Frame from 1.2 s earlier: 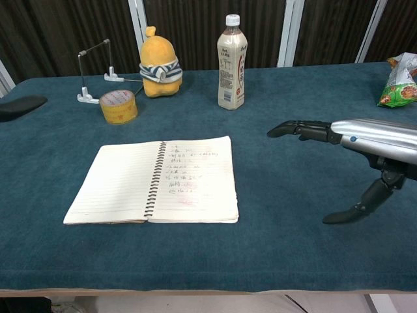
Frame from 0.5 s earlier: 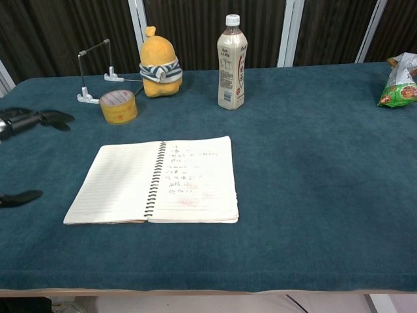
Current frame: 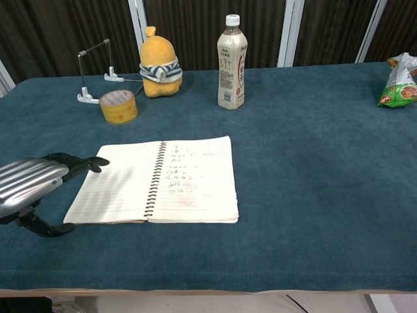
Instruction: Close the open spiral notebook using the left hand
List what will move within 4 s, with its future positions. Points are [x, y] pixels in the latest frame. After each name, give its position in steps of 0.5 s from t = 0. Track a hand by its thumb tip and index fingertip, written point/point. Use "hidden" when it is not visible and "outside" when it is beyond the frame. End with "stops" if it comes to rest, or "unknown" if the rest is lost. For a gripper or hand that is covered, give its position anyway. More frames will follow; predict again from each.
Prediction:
spiral notebook with tan cover: [156, 183] [156, 182] [160, 179] [164, 175] [164, 173] [164, 173] [178, 176] [182, 181] [182, 182]
left robot hand: [74, 226]/[109, 162] [83, 226]/[113, 168] [92, 216]/[114, 175] [100, 190]/[116, 168] [101, 158]/[114, 151] [109, 134]/[119, 137] [154, 138]/[168, 137] [178, 151]/[190, 87] [90, 131]/[96, 83]

